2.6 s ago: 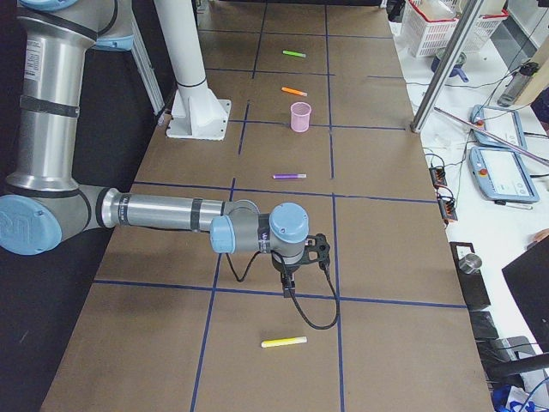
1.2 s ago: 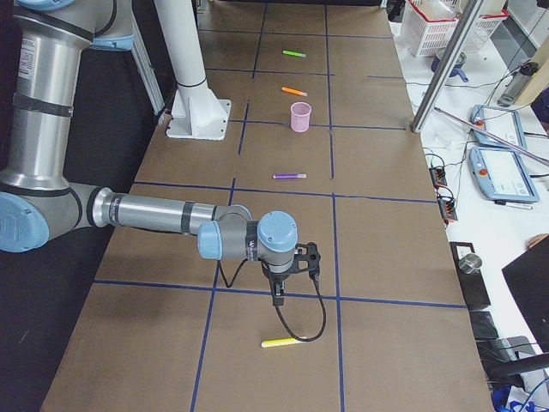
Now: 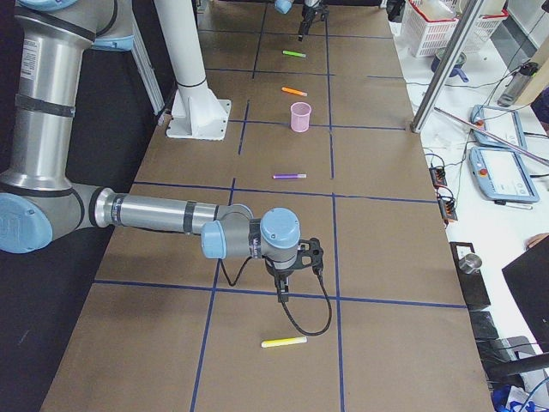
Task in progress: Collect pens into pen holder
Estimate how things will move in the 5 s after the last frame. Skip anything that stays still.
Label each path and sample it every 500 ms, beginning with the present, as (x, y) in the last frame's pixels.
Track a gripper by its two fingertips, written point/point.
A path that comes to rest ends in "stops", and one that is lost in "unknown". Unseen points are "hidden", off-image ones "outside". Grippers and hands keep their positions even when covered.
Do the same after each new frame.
green highlighter pen: (294, 53) (294, 53) (294, 53) (294, 53) (295, 53) (297, 53) (303, 54) (310, 60) (310, 69) (310, 78) (308, 85)
robot's left gripper: (304, 34)/(299, 40) (302, 50)/(296, 56) (301, 50)/(295, 57) (298, 52)/(294, 57) (297, 52)/(294, 56) (297, 53)/(296, 54) (304, 54)/(303, 55) (315, 60)/(313, 61) (314, 70)/(312, 71) (315, 77)/(313, 79) (308, 85)/(305, 87)
robot's right gripper: (279, 265)/(282, 295) (277, 268)/(279, 298) (276, 269)/(278, 299) (276, 270)/(278, 300) (275, 271)/(277, 300) (275, 271)/(277, 301) (275, 271)/(277, 301) (276, 271)/(278, 301) (276, 275)/(279, 305) (276, 278)/(279, 308) (275, 279)/(278, 309)

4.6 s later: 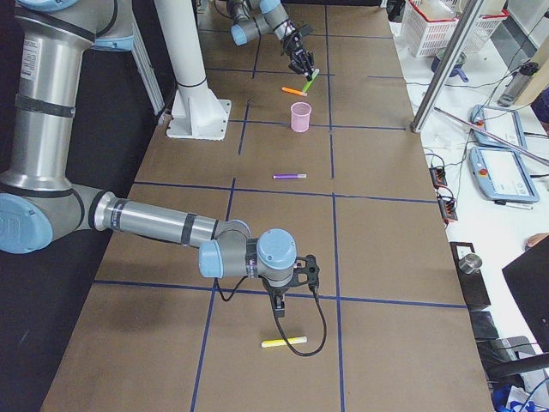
green highlighter pen: (311, 81) (307, 87) (303, 93) (302, 101) (302, 108) (301, 116) stops
robot's left gripper: (314, 79)/(311, 81) (306, 86)/(304, 88) (305, 91)/(303, 93) (307, 94)/(303, 99) (309, 87)/(299, 97) (319, 82)/(312, 91) (326, 71)/(322, 81) (325, 68)/(321, 78) stops
robot's right gripper: (276, 279)/(278, 309) (275, 280)/(278, 310) (275, 281)/(277, 311) (274, 282)/(277, 312) (275, 283)/(277, 314) (294, 296)/(296, 326) (295, 310)/(297, 341) (291, 316)/(292, 345) (293, 322)/(295, 348) (292, 323)/(294, 346) (289, 328)/(290, 344)

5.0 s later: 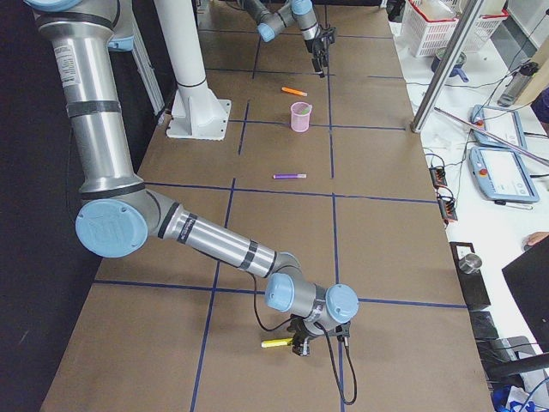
yellow highlighter pen: (284, 342) (284, 342) (284, 342) (288, 339) (296, 324) (315, 268) (334, 212) (340, 167) (328, 134) (317, 101) (309, 99)
robot's right gripper: (289, 328)/(290, 344) (287, 335)/(287, 343) (287, 337)/(287, 345) (287, 338)/(287, 344) (299, 327)/(299, 332) (326, 285)/(327, 290) (347, 215)/(348, 220) (344, 154)/(346, 158) (335, 110)/(336, 113) (317, 91)/(318, 94) (306, 88)/(307, 90)

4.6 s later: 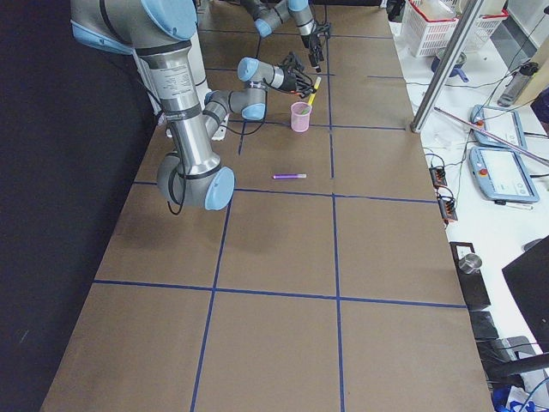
yellow highlighter pen: (314, 92) (307, 102) (303, 111) (302, 113) (301, 116) hidden hidden hidden hidden hidden hidden
robot's left gripper: (322, 61)/(319, 72) (321, 61)/(318, 72) (320, 62)/(318, 73) (310, 67)/(306, 78) (302, 67)/(296, 77) (301, 72)/(295, 80) (304, 76)/(297, 86) (307, 83)/(300, 93) (306, 86)/(300, 93) (303, 88)/(299, 93) (301, 90)/(297, 95)
robot's right gripper: (314, 89)/(315, 92) (303, 88)/(304, 91) (297, 86)/(302, 96) (306, 90)/(313, 105) (323, 103)/(330, 119) (330, 113)/(335, 131) (329, 121)/(333, 139) (325, 127)/(330, 146) (324, 131)/(328, 150) stops

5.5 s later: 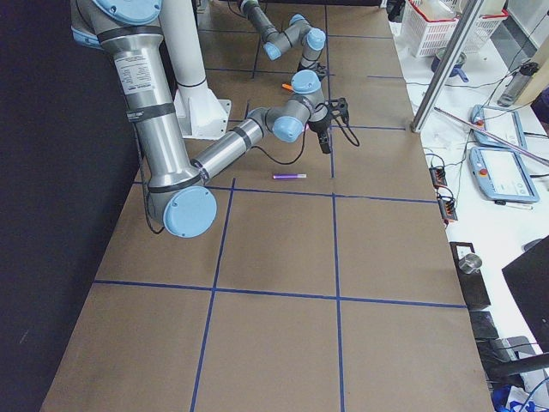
robot's left gripper: (297, 90)/(296, 92) (297, 88)/(295, 89) (298, 82)/(296, 83) (307, 79)/(306, 80) (301, 88)/(299, 90) (301, 88)/(299, 90) (305, 88)/(304, 90) (307, 90)/(303, 95) (308, 82)/(299, 93) (314, 80)/(306, 92) (319, 74)/(312, 85)
robot's right gripper: (325, 133)/(328, 152) (325, 132)/(328, 152) (326, 132)/(329, 151) (327, 132)/(330, 152) (327, 132)/(330, 152) (327, 133)/(330, 152) (327, 133)/(330, 152) (327, 134)/(330, 153) (324, 142)/(326, 161) (308, 143)/(309, 160) (296, 153)/(299, 169)

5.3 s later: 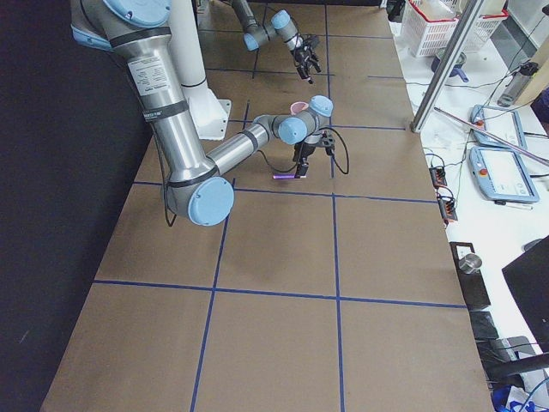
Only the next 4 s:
purple highlighter pen: (289, 176) (289, 176) (289, 176) (289, 174) (290, 171) (291, 167) (301, 131) (307, 102) (305, 91)
robot's right gripper: (294, 161)/(296, 177) (291, 167)/(293, 180) (289, 170)/(291, 181) (289, 172)/(290, 181) (288, 175)/(289, 180) (289, 171)/(290, 174) (302, 131)/(302, 134) (307, 101)/(307, 104) (305, 92)/(306, 95)

